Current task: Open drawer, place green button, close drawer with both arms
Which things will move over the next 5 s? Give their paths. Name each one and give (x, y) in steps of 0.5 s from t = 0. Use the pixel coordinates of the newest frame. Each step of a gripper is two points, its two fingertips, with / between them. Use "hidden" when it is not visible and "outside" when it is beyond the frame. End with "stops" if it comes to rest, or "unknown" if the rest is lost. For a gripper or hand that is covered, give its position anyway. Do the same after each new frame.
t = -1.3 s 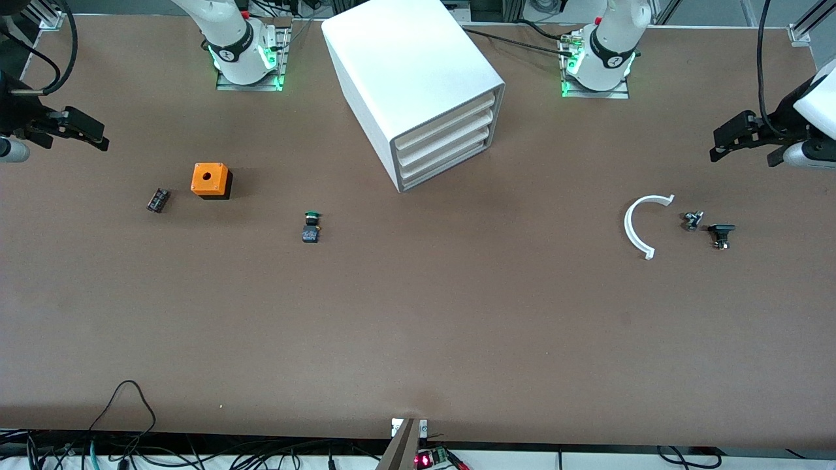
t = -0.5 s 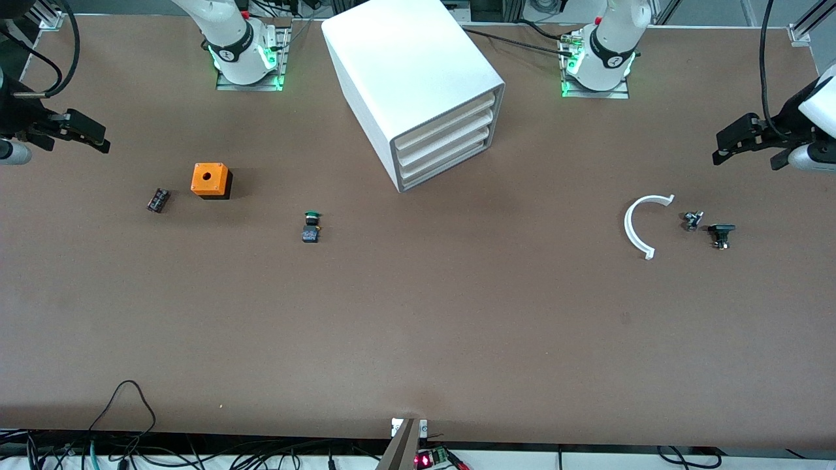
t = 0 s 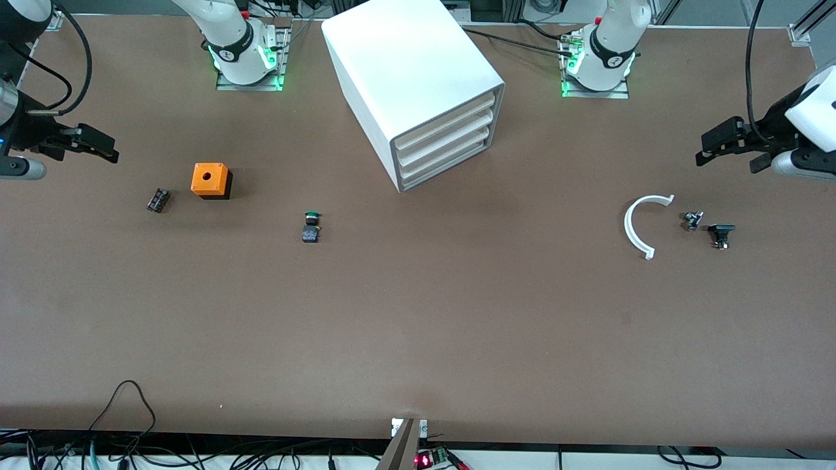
green push button: (311, 227) (311, 227) (311, 227) (311, 227) (311, 227) (311, 227) (311, 227) (311, 227) (311, 227) (323, 228) (354, 230)
white drawer: (428, 133) (428, 133) (428, 133) (428, 133) (428, 133) (428, 133) (456, 170) (466, 184) stops
robot's left gripper: (699, 161)/(749, 168) (652, 188)/(693, 196) (538, 192)/(560, 199) (468, 156)/(485, 163) (459, 137)/(475, 142) (458, 143)/(464, 146) (488, 190)/(492, 191) (530, 223)/(546, 229) (631, 214)/(668, 231) (694, 166)/(746, 174) (693, 170)/(746, 174)
robot's right gripper: (65, 156)/(114, 159) (79, 168)/(127, 169) (119, 202)/(164, 202) (169, 232)/(206, 231) (199, 233)/(234, 227) (247, 236)/(283, 231) (292, 231)/(325, 230) (294, 230)/(327, 229) (301, 230)/(322, 230) (305, 239)/(320, 239) (317, 247)/(333, 240)

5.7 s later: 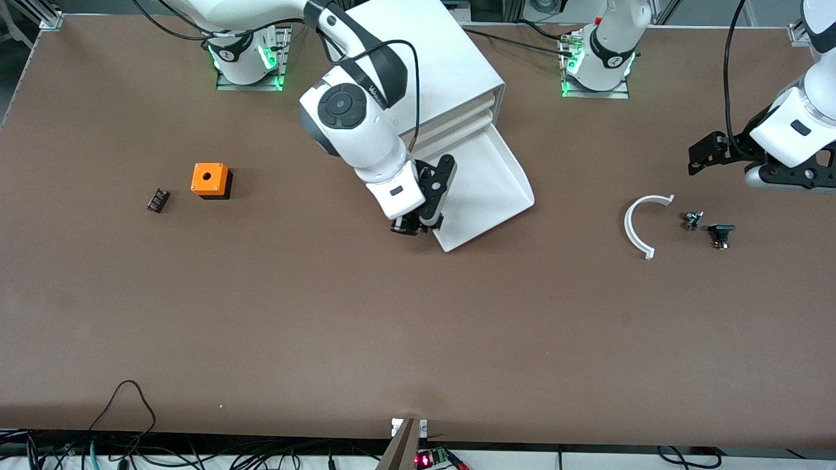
green push button: (408, 225) (445, 193) (456, 180) (461, 170) stops
robot's right gripper: (422, 231)/(429, 214) (454, 199)/(454, 183) (462, 186)/(459, 171) (465, 176)/(461, 162) (464, 182)/(458, 162) (470, 195)/(464, 160) (379, 252)/(402, 216) (285, 258)/(328, 244) (152, 241)/(200, 248) (66, 212)/(117, 222) (65, 180)/(115, 188)

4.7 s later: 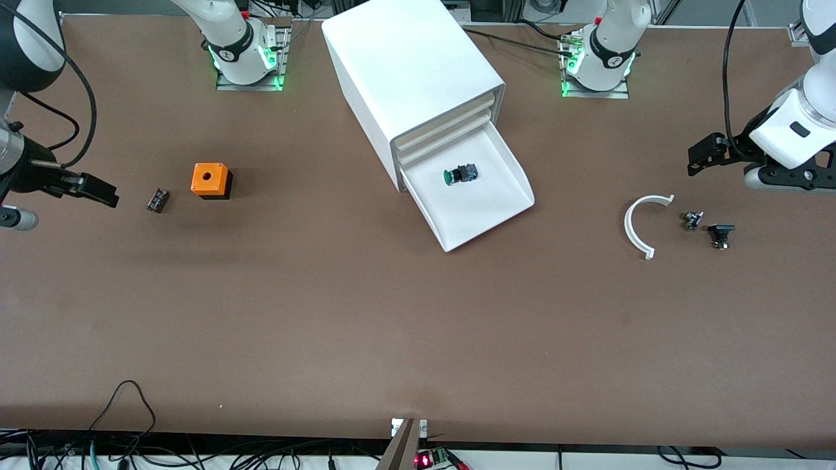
white drawer: (466, 184) (466, 184) (466, 184) (466, 184) (466, 184) (466, 184) (456, 169) (438, 144) (432, 137) stops
robot's left gripper: (691, 171)/(743, 174) (691, 171)/(743, 174) (691, 172)/(743, 176) (650, 225)/(696, 224) (559, 266)/(594, 256) (517, 261)/(547, 249) (479, 223)/(511, 217) (460, 173)/(493, 172) (451, 162)/(484, 164) (535, 230)/(572, 225) (658, 175)/(709, 181)
robot's right gripper: (64, 194)/(113, 203) (63, 177)/(112, 184) (67, 172)/(116, 177) (70, 165)/(119, 168) (72, 165)/(120, 167) (73, 164)/(121, 167) (68, 159)/(118, 161) (62, 143)/(112, 146) (63, 149)/(113, 152) stops

